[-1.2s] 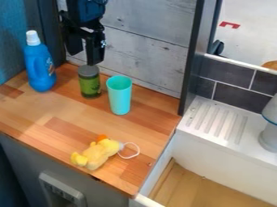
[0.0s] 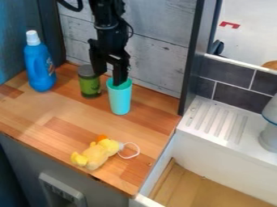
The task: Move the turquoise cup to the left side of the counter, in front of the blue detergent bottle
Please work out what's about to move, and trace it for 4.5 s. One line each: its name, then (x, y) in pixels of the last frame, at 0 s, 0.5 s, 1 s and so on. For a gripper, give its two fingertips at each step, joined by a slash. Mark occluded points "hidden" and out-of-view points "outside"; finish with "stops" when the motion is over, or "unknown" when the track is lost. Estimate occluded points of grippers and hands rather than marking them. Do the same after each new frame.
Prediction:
turquoise cup: (119, 95) (122, 97) (124, 100) (87, 90) (51, 81) (26, 91) (19, 93) (17, 99) stops
black robot gripper: (100, 75)/(118, 85) (105, 85)/(119, 91) (111, 95)/(120, 97) (73, 85)/(82, 87) (35, 75)/(44, 77) (11, 87)/(19, 89) (5, 90)/(13, 92) (1, 96)/(11, 98) (0, 70)/(11, 78) (21, 43)/(31, 52)

